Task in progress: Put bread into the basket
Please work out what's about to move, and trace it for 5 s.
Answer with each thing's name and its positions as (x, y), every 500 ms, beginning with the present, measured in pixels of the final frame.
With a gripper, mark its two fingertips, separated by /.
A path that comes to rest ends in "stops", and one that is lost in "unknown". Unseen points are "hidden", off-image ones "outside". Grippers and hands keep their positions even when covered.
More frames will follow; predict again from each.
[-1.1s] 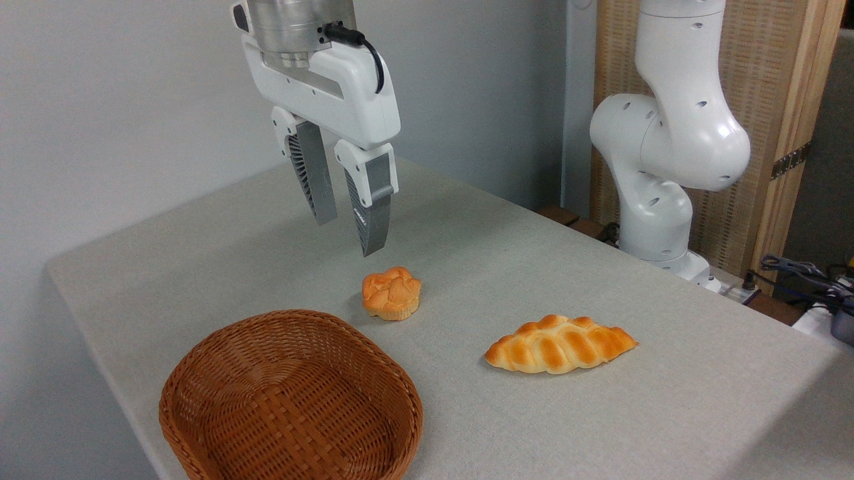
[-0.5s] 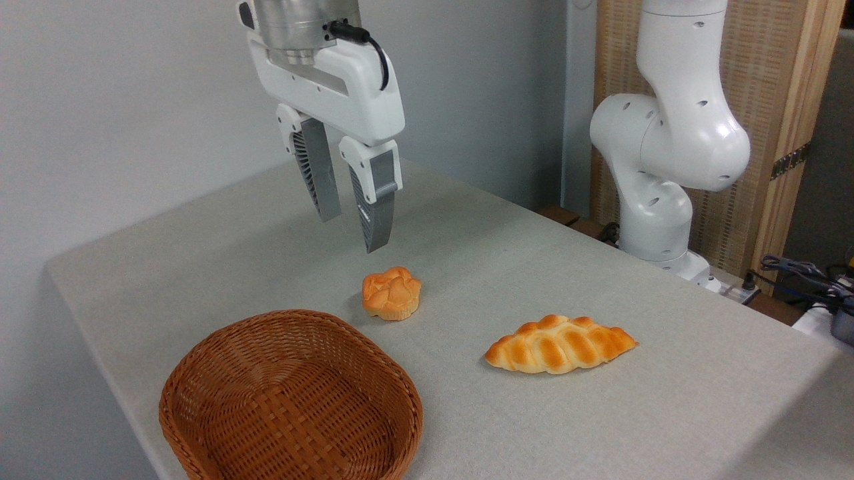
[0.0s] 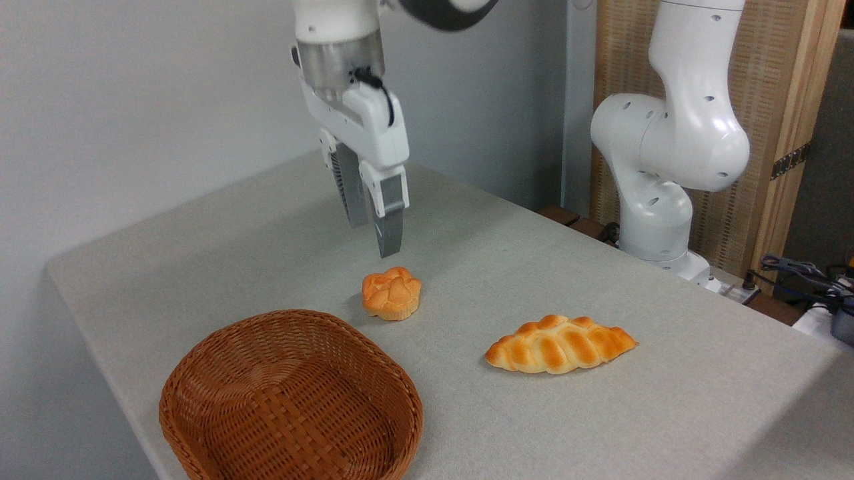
small round bread roll: (391, 293) (392, 290) (392, 287) (393, 282) (395, 271) (306, 285) (268, 324) (290, 419) (296, 442) stops
robot gripper: (359, 224)/(390, 255) (375, 257)/(394, 280) (390, 289)/(399, 306) (394, 290)/(400, 301) (392, 271)/(398, 281) (309, 284)/(309, 295) (273, 323)/(271, 335) (268, 328)/(262, 359) (283, 296)/(290, 330) (301, 258)/(325, 289) (319, 220)/(360, 248)

